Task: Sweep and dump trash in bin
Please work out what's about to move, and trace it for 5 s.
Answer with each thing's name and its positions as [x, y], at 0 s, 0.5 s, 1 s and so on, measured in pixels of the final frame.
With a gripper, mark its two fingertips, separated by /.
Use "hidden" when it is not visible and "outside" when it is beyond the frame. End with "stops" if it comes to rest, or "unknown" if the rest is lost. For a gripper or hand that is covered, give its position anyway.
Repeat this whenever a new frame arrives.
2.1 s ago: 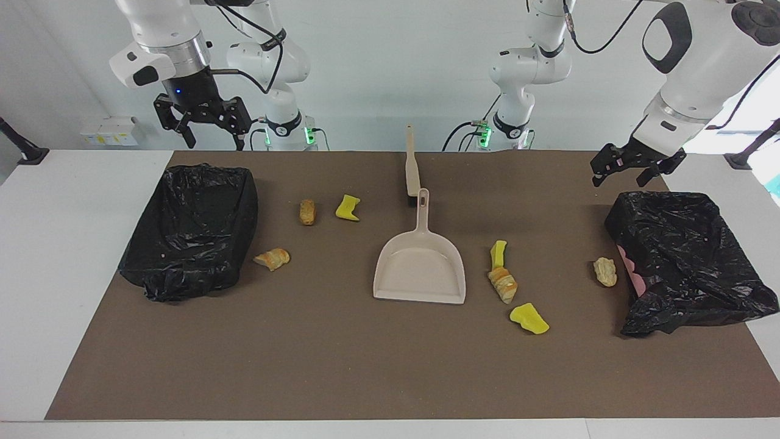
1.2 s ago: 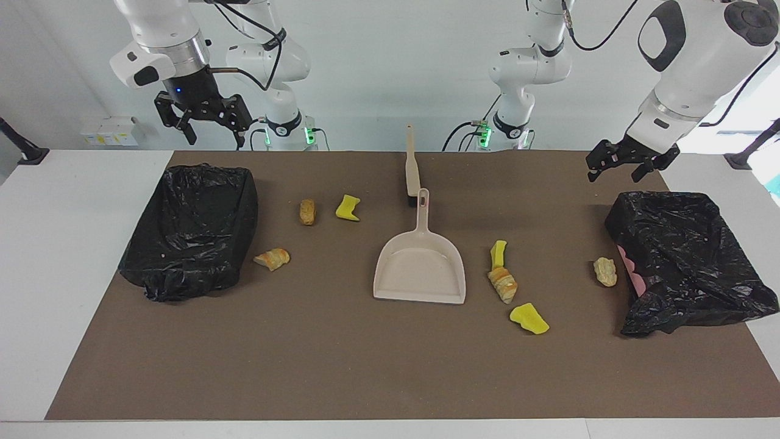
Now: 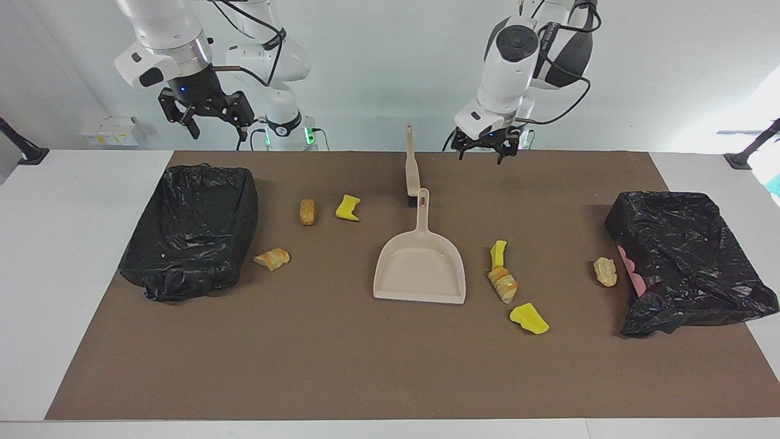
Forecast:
beige hand brush: [412, 168] [412, 168] [412, 168] [412, 168] hidden hidden hidden hidden [459, 173] [468, 177] [503, 191]
robot's left gripper: [446, 154]/[480, 157] [418, 145]/[448, 149] [403, 155]/[431, 158] [395, 158]/[422, 159] [399, 156]/[421, 156] [401, 156]/[418, 156] [411, 153]/[418, 152] [426, 148]/[434, 147] [445, 154]/[453, 152] [466, 161]/[474, 159] [494, 174]/[502, 171]
robot's right gripper: [199, 136]/[242, 138] [200, 142]/[244, 144] [266, 185]/[308, 188] [357, 204]/[395, 209] [400, 210]/[435, 214] [408, 214]/[440, 219] [409, 216]/[432, 220] [414, 220]/[425, 221] [410, 222]/[421, 220] [401, 223]/[424, 219] [407, 223]/[418, 221]

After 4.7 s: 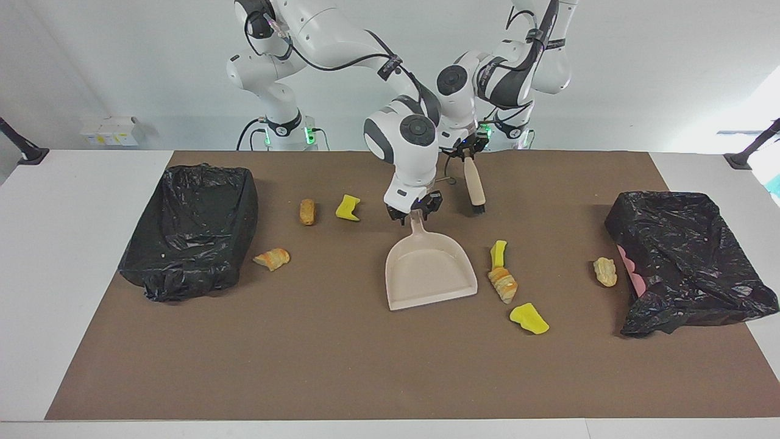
beige dustpan: [428, 265] [425, 265] [423, 261] [414, 252] [402, 249] stops
beige hand brush: [472, 178] [527, 202] [583, 226] [617, 246] [610, 254] [583, 255] [553, 256] [517, 257] [471, 252] [442, 240] [452, 241]
striped croissant piece: [502, 285] [502, 285] [502, 285] [502, 285] [502, 285] [498, 287] [494, 289] [478, 289] [444, 279] [414, 266] [403, 263]
yellow-green sponge strip: [498, 254] [498, 254] [498, 254] [498, 254] [498, 254] [497, 254] [494, 255] [475, 252] [440, 236] [414, 224] [406, 223]
flat yellow sponge piece: [529, 318] [529, 318] [529, 318] [529, 318] [529, 318] [529, 318] [529, 318] [515, 314] [487, 300] [473, 291] [473, 291]
pale bread chunk: [604, 272] [604, 272] [604, 272] [605, 272] [604, 272] [566, 271] [519, 270] [488, 266] [452, 254] [425, 241] [416, 237]
robot's left gripper: [476, 165]/[484, 163] [509, 182]/[517, 179] [564, 208]/[573, 205] [606, 227]/[616, 225] [584, 231]/[593, 230] [533, 229]/[542, 229] [525, 232]/[534, 232] [519, 244]/[528, 244] [465, 231]/[473, 232] [426, 211]/[434, 212] [470, 224]/[479, 225]
robot's right gripper: [401, 223]/[425, 218] [404, 224]/[415, 221] [379, 226]/[387, 219] [365, 235]/[370, 226] [355, 246]/[356, 236] stops

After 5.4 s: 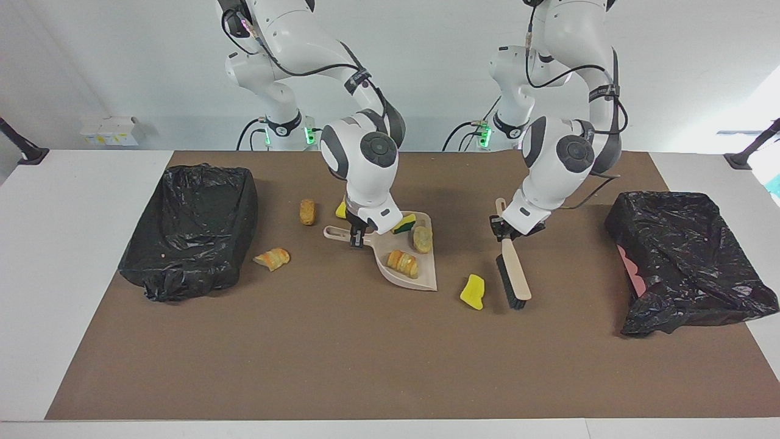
beige dustpan: [397, 248] [397, 248] [397, 248] [397, 248] [397, 248] [393, 251] [374, 250] [293, 229] [216, 211] [173, 201] [164, 189]
beige hand brush: [512, 262] [483, 255] [447, 233] [468, 237] [462, 223] [450, 208] [440, 195] stops
striped croissant piece: [403, 263] [402, 263] [398, 262] [395, 262] [394, 263] [390, 265] [371, 263] [285, 241] [203, 222] [165, 210] [174, 201]
yellow-green sponge strip: [405, 223] [405, 223] [405, 223] [405, 223] [404, 224] [400, 226] [383, 224] [308, 202] [235, 184] [193, 178] [185, 170]
flat yellow sponge piece: [473, 291] [459, 285] [421, 268] [419, 266] [418, 267] [415, 270] [396, 268] [311, 248] [230, 229] [192, 219] [200, 211]
pale bread chunk: [422, 239] [422, 239] [421, 238] [420, 238] [420, 238] [418, 241] [401, 239] [325, 218] [251, 199] [208, 191] [202, 182]
robot's left gripper: [500, 243]/[509, 244] [470, 231]/[479, 233] [442, 207]/[450, 210] [474, 220]/[483, 221] [443, 198]/[451, 197] [429, 179]/[437, 178] [428, 184]/[447, 181] [458, 212]/[488, 209] [508, 240]/[541, 238] [563, 227]/[598, 227] [578, 185]/[618, 186]
robot's right gripper: [354, 246]/[355, 236] [353, 246]/[354, 236] [353, 246]/[354, 236] [353, 246]/[354, 236] [353, 246]/[354, 236] [351, 246]/[353, 237] [301, 250]/[306, 240] [225, 216]/[232, 206] [149, 193]/[157, 183] [106, 175]/[114, 166] [105, 165]/[111, 156]

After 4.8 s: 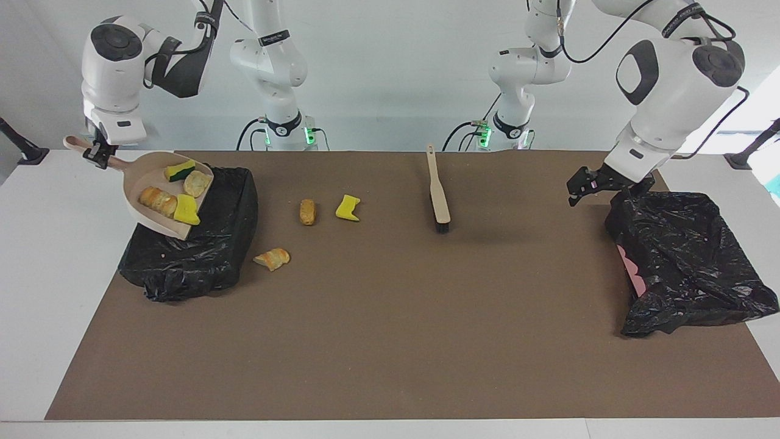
beige dustpan: [161, 190] [169, 188] [158, 186] [142, 182] [144, 187] [153, 193] [262, 244] [341, 277] [386, 288] [414, 295] [447, 299]
striped croissant piece: [158, 201] [194, 200] stops
yellow-green sponge strip: [180, 171] [191, 170] [214, 185] [210, 184] [217, 183] stops
flat yellow sponge piece: [186, 210] [219, 213] [220, 214] [206, 216] stops
pale bread chunk: [196, 183] [209, 182] [232, 192] stops
robot's left gripper: [574, 204]/[613, 206] [580, 179]/[620, 180] [583, 175]/[624, 176] stops
robot's right gripper: [101, 166]/[108, 157] [115, 169]/[118, 159] [104, 166]/[106, 156] [85, 158]/[87, 147] [85, 161]/[88, 151] [128, 187]/[135, 178] [224, 207]/[235, 200] [307, 229]/[319, 225] [366, 234]/[379, 232] [404, 245]/[417, 244] [434, 252]/[445, 251]

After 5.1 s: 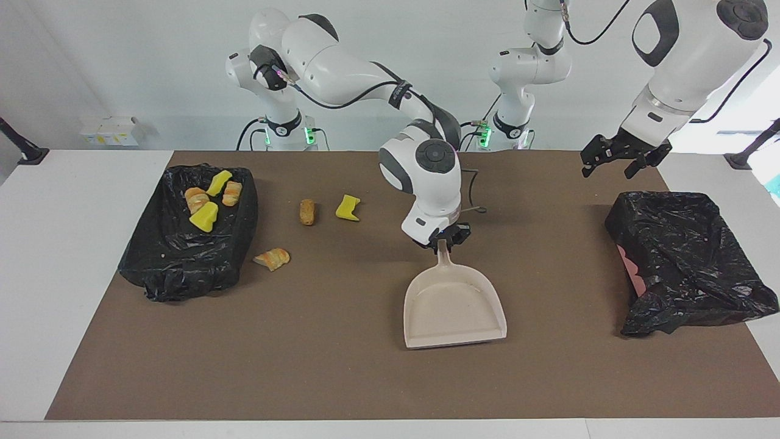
beige dustpan: [452, 300] [459, 298] [461, 299] [461, 299] [461, 299] [461, 299] [461, 299] [461, 299] [461, 299] [474, 305] [500, 305]
beige hand brush: hidden hidden hidden hidden [438, 194] [438, 194] [438, 194] [438, 194] [437, 193] [436, 187] [409, 178]
robot's left gripper: [587, 175]/[627, 175] [587, 175]/[627, 175] [587, 175]/[627, 175] [587, 175]/[627, 175] [581, 176]/[621, 176] [537, 195]/[577, 197] [477, 233]/[514, 234] [442, 246]/[476, 246] [445, 248]/[462, 247] [462, 252]/[473, 253] [505, 249]/[518, 251]
robot's right gripper: [437, 252]/[448, 251] [444, 252]/[455, 251] [431, 251]/[464, 249] [422, 212]/[460, 208] [414, 151]/[448, 147] [410, 148]/[441, 144] [420, 163]/[449, 157] [417, 167]/[445, 162] [423, 165]/[438, 163] [428, 163]/[436, 161] [414, 144]/[422, 143]

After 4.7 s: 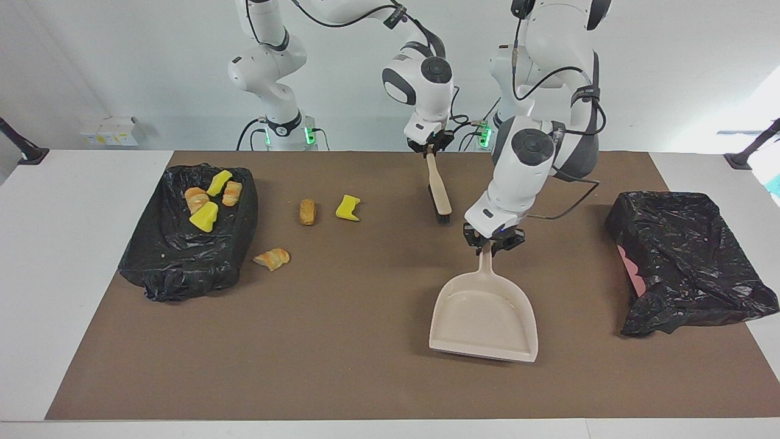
beige dustpan: [484, 310] [512, 301] [512, 279] [487, 247] [459, 222] [432, 207] [418, 205] [418, 206] [422, 218] [423, 224] [424, 227]
beige hand brush: [436, 184] [388, 173] [345, 174] [306, 184] [296, 190] [305, 193] [330, 193] [379, 189] [387, 191] [335, 229] [289, 247]
small brown bread roll: [307, 212] [307, 212] [307, 212] [307, 212] [309, 213] [314, 213] [342, 212] [398, 205] [422, 223] [426, 228] [428, 231]
notched yellow sponge piece: [347, 209] [347, 209] [347, 209] [347, 209] [347, 209] [348, 208] [358, 207] [408, 193] [416, 204] [419, 210] [420, 212]
robot's left gripper: [481, 254]/[493, 255] [525, 243]/[538, 247] [553, 236]/[565, 244] [542, 215]/[550, 225] [511, 195]/[515, 204] [476, 191]/[478, 200] [461, 190]/[463, 198] [460, 192]/[462, 199] [464, 200]/[467, 208] [471, 207]/[474, 214] [470, 207]/[474, 215]
robot's right gripper: [425, 155]/[433, 154] [392, 136]/[400, 136] [340, 140]/[348, 142] [307, 152]/[315, 155] [295, 154]/[303, 157] [312, 160]/[320, 162] [332, 159]/[340, 160] [373, 160]/[381, 159] [379, 160]/[387, 159] [334, 196]/[343, 196] [278, 212]/[288, 214]

